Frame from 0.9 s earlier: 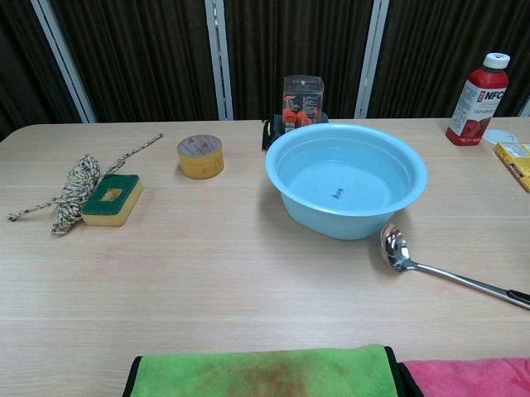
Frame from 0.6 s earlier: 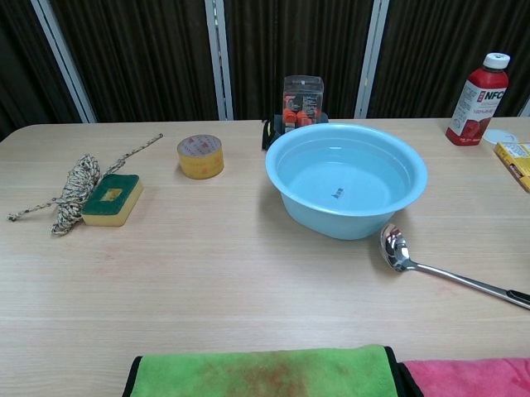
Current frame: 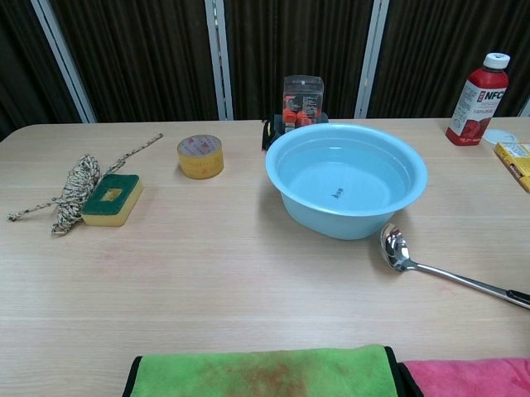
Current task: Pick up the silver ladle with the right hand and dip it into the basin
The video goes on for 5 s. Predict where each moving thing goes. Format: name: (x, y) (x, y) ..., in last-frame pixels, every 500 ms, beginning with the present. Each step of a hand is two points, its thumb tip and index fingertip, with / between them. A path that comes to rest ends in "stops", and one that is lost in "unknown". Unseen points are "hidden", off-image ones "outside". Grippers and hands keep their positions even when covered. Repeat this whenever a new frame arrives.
right robot hand: outside (528, 308)/(505, 279) (509, 304)/(480, 276) (506, 280)/(479, 257) (502, 285)/(477, 261) (508, 289)/(484, 265) (513, 290)/(491, 265) (510, 299)/(489, 273) (503, 302)/(482, 276) (500, 303)/(481, 280) (498, 304)/(487, 287)

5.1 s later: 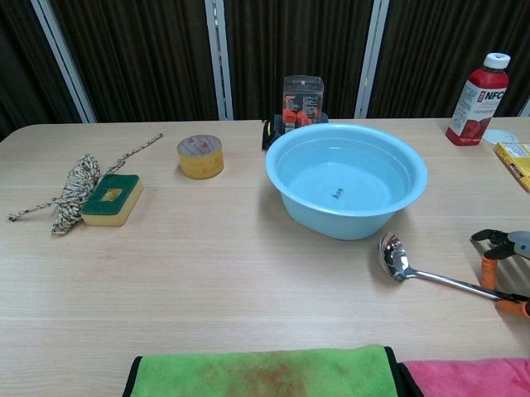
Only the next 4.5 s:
silver ladle: (465, 282) (470, 289) (478, 295) (485, 288) (493, 265) (502, 208) (468, 153) (430, 161) (408, 170) (397, 178)
right robot hand: (498, 304)/(489, 289) (500, 303)/(495, 290) (513, 298)/(511, 286) (528, 279)/(528, 265) (528, 256)/(528, 243) (528, 197)/(528, 184) (521, 140)/(521, 126) (475, 149)/(476, 135) (437, 165)/(436, 152) (417, 180)/(415, 167)

